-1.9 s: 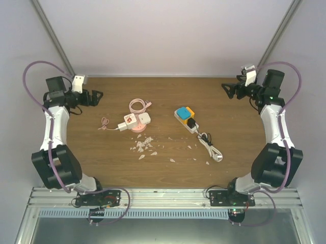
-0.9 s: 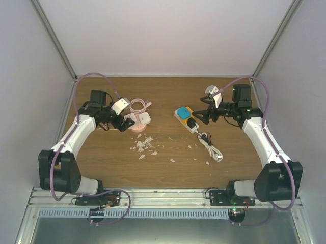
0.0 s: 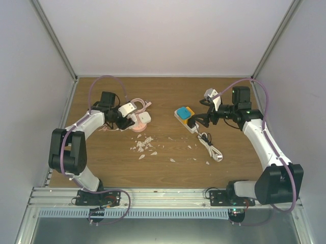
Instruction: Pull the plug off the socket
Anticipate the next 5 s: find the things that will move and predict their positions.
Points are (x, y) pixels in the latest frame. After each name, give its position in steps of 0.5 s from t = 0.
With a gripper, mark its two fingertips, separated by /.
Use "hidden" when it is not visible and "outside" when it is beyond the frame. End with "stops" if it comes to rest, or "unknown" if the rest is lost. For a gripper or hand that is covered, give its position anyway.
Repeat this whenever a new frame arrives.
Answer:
pink round socket: (139, 124) (148, 135) (157, 147) (161, 152) stops
small white charger with pink cable: (123, 127) hidden hidden hidden hidden (145, 150) (145, 150) (145, 150) (142, 148) (133, 144) (124, 139)
white cube adapter with red print: (131, 121) (141, 132) (151, 143) (155, 148) stops
white rounded square plug: (145, 118) (155, 130) (166, 143) (171, 149) stops
robot's left gripper: (128, 115)/(134, 123) (134, 120)/(139, 130) (150, 137)/(152, 147) (154, 136)/(157, 154) (138, 133)/(143, 151) (137, 142)/(139, 158) (143, 144)/(144, 156) (144, 147)/(145, 153) (143, 148)/(143, 153) (139, 147)/(139, 152) (125, 146)/(126, 151)
robot's right gripper: (192, 117)/(200, 103) (192, 117)/(200, 102) (193, 121)/(200, 106) (190, 127)/(197, 110) (173, 140)/(176, 122) (159, 151)/(160, 133) (157, 154)/(157, 137) (154, 155)/(154, 142) stops

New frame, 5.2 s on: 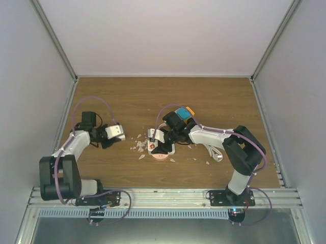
small white charger with pink cable: (121, 137) (107, 102) (105, 95) (106, 98) (104, 100) stops
robot's left gripper: (118, 135)/(120, 140) (101, 98)/(104, 102) (102, 95)/(105, 98) (102, 98)/(110, 104) (107, 100)/(117, 112) (135, 121)/(138, 137) (152, 139)/(152, 155) (155, 141)/(155, 154) (155, 143)/(155, 153) (152, 143)/(153, 153) (151, 142)/(152, 152)
robot's right gripper: (153, 153)/(152, 142) (153, 153)/(152, 142) (153, 153)/(152, 142) (153, 153)/(152, 142) (152, 155)/(152, 142) (165, 144)/(166, 130) (174, 149)/(176, 140) (168, 149)/(168, 144) (166, 150)/(166, 147) (163, 150)/(163, 147) (162, 149)/(162, 147)

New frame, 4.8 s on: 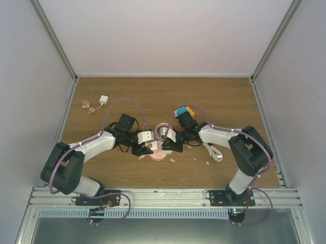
white cube adapter with red print: (151, 146) (150, 147) (149, 146) (148, 146) (147, 145) (150, 143) (134, 124) (120, 104) hidden hidden hidden
robot's left gripper: (152, 142)/(153, 152) (150, 143)/(151, 153) (150, 142)/(151, 152) (148, 142)/(148, 152) (147, 141)/(148, 151) (151, 137)/(150, 148) (133, 125)/(134, 136) (116, 98)/(118, 109) (110, 95)/(108, 105) (116, 95)/(111, 104) (117, 98)/(111, 105)
robot's right gripper: (163, 149)/(163, 147) (161, 150)/(161, 147) (160, 149)/(160, 147) (159, 149)/(159, 146) (158, 148)/(159, 146) (158, 149)/(158, 146) (158, 151)/(158, 145) (157, 149)/(157, 138) (163, 145)/(164, 132) (166, 143)/(167, 131) (167, 143)/(168, 131)

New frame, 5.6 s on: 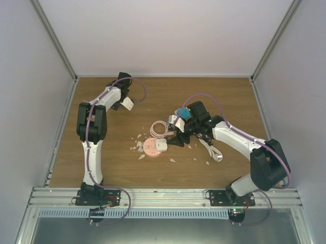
white rounded square plug: (161, 145) (161, 145) (161, 145) (160, 144) (158, 144) (156, 144) (153, 143) (152, 143) (151, 143) hidden hidden
robot's left gripper: (120, 93)/(112, 106) (126, 89)/(124, 106) (132, 109)/(134, 125) (133, 110)/(136, 126) (133, 112)/(137, 127) (135, 113)/(139, 128) (138, 124)/(142, 136) (141, 134)/(148, 143) (145, 139)/(153, 144) (149, 143)/(156, 147) (149, 141)/(151, 143)
robot's right gripper: (168, 143)/(169, 130) (169, 148)/(171, 136) (166, 152)/(169, 146) (163, 150)/(167, 145) (160, 146)/(162, 142) (156, 148)/(159, 143) (154, 147)/(155, 140) (155, 143)/(155, 136) (169, 127)/(171, 120) stops

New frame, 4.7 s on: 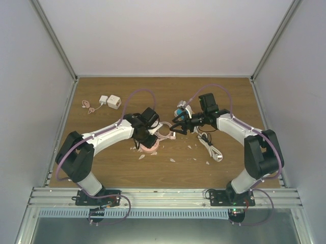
pink round socket: (149, 144) (150, 144) (149, 148) (148, 151) (148, 152) (147, 153) (147, 153) (146, 152) stops
white rounded square plug: hidden hidden hidden hidden (148, 151) (148, 151) (147, 151) (147, 150) (146, 150) (146, 148) (145, 145)
robot's left gripper: (150, 142)/(153, 144) (148, 141)/(150, 143) (144, 149)/(145, 152) (143, 151)/(143, 153) (143, 152)/(143, 155) (144, 152)/(144, 155) (141, 149)/(141, 152) (140, 149)/(140, 151) (141, 149)/(141, 152) (141, 150)/(142, 152) (143, 146)/(143, 148)
robot's right gripper: (170, 129)/(173, 122) (171, 132)/(173, 123) (168, 148)/(168, 136) (158, 152)/(158, 139) (153, 156)/(154, 144) (150, 158)/(150, 147) (147, 156)/(147, 145) (145, 155)/(145, 145) (146, 157)/(145, 145) stops

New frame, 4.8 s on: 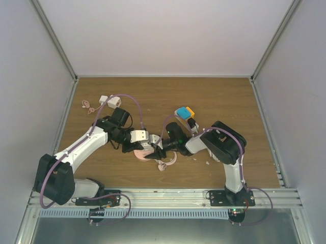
white rounded square plug: (146, 146) (144, 142) (144, 136) (147, 133) (149, 133) (151, 132) (151, 132) (152, 133) (152, 134) (139, 127) (121, 118)
robot's left gripper: (143, 146)/(143, 148) (140, 143)/(140, 145) (138, 135)/(138, 137) (143, 132)/(143, 134) (145, 133)/(145, 136) (146, 133)/(146, 135) (147, 131)/(146, 133) (149, 133)/(149, 136) (150, 134)/(150, 136) (140, 125)/(141, 127) (113, 119)/(115, 121)
robot's right gripper: (146, 157)/(144, 147) (147, 158)/(146, 146) (152, 145)/(153, 132) (159, 137)/(161, 120) (157, 132)/(158, 114) (156, 137)/(155, 119) (155, 136)/(155, 120) (154, 136)/(154, 121) (155, 136)/(155, 121) (156, 133)/(155, 115) (155, 135)/(155, 118)

